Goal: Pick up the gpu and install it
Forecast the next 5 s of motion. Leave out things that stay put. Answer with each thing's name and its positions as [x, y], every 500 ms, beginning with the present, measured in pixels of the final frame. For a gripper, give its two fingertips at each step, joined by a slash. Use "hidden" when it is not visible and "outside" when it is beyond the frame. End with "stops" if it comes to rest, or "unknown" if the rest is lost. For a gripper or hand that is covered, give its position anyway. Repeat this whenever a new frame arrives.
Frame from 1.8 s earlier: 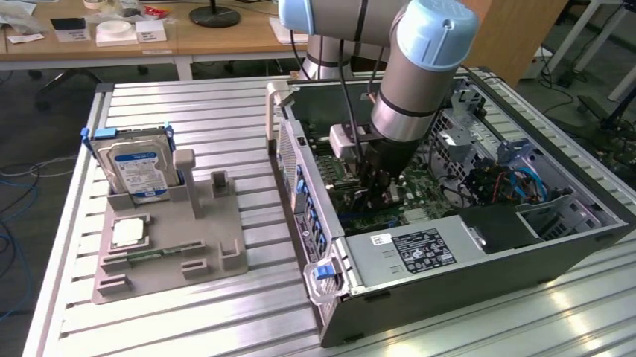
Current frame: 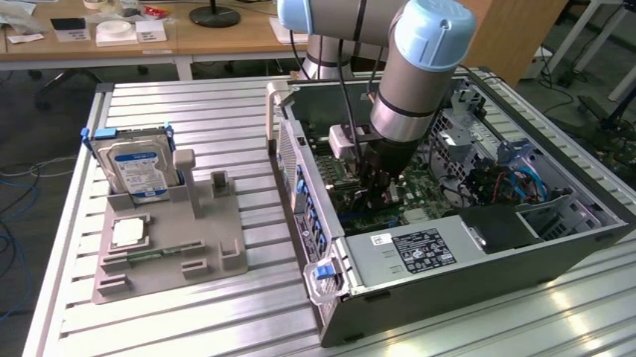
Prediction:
gripper: [363, 202]/[367, 210] [363, 202]/[367, 211] [363, 202]/[367, 211] [363, 202]/[366, 211] [363, 203]/[366, 212] [362, 204]/[366, 212] [362, 203]/[366, 212] [363, 199]/[368, 211] [366, 194]/[371, 206] [368, 188]/[374, 200] [370, 184]/[376, 196]

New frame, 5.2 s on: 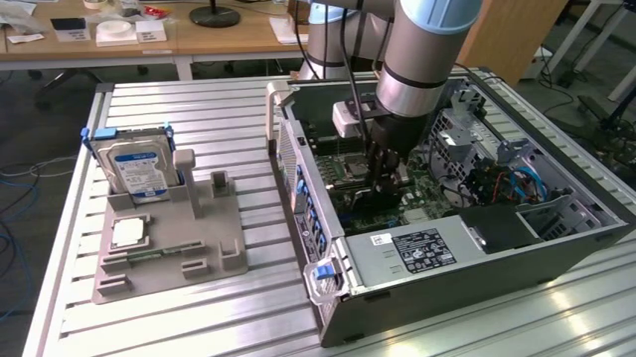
gripper: [370, 184]/[376, 196] [372, 189]/[374, 192] [373, 190]/[373, 190] [373, 190]/[373, 190] [373, 190]/[373, 190] [373, 188]/[374, 188] [373, 188]/[374, 188] [373, 188]/[374, 188] [373, 188]/[373, 188] [365, 189]/[365, 189] [357, 190]/[357, 191]

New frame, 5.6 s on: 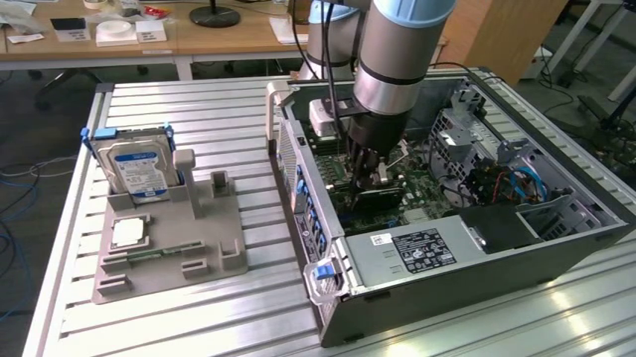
gripper: [356, 190]/[356, 190] [356, 191]/[356, 191] [355, 193]/[355, 194] [355, 193]/[355, 194] [356, 190]/[356, 190] [355, 188]/[355, 189] [353, 185]/[353, 185] [341, 186]/[341, 187] [337, 190]/[337, 190] [334, 195]/[334, 195] [331, 199]/[331, 200]

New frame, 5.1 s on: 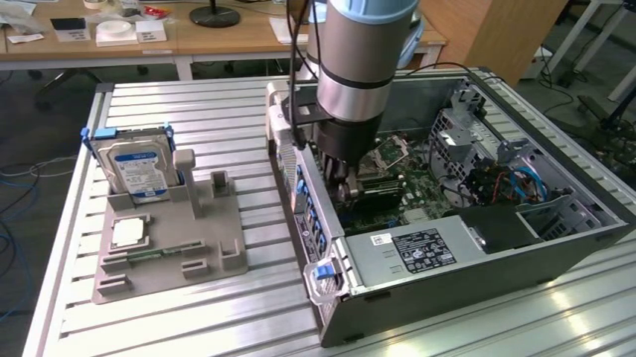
gripper: [330, 200]/[331, 200] [329, 201]/[329, 201] [327, 199]/[327, 200] [326, 199]/[326, 199] [325, 196]/[325, 196] [327, 196]/[327, 196] [331, 196]/[331, 196] [334, 194]/[334, 195] [336, 191]/[336, 191] [336, 186]/[336, 186] [337, 185]/[337, 186]

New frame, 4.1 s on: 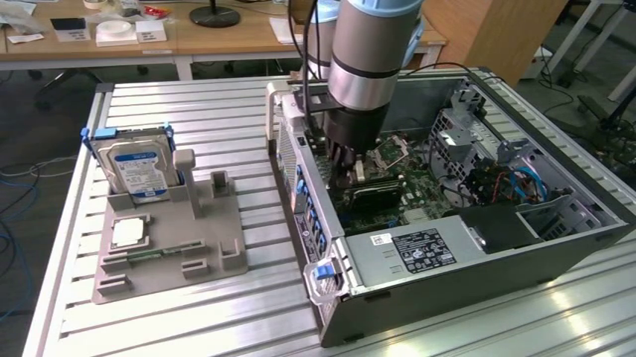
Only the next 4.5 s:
gripper: [336, 190]/[337, 190] [336, 185]/[336, 186] [338, 186]/[338, 186] [338, 187]/[338, 187] [338, 189]/[338, 189] [338, 191]/[338, 191] [338, 192]/[338, 192] [340, 186]/[340, 186] [342, 181]/[342, 181] [349, 180]/[349, 180]

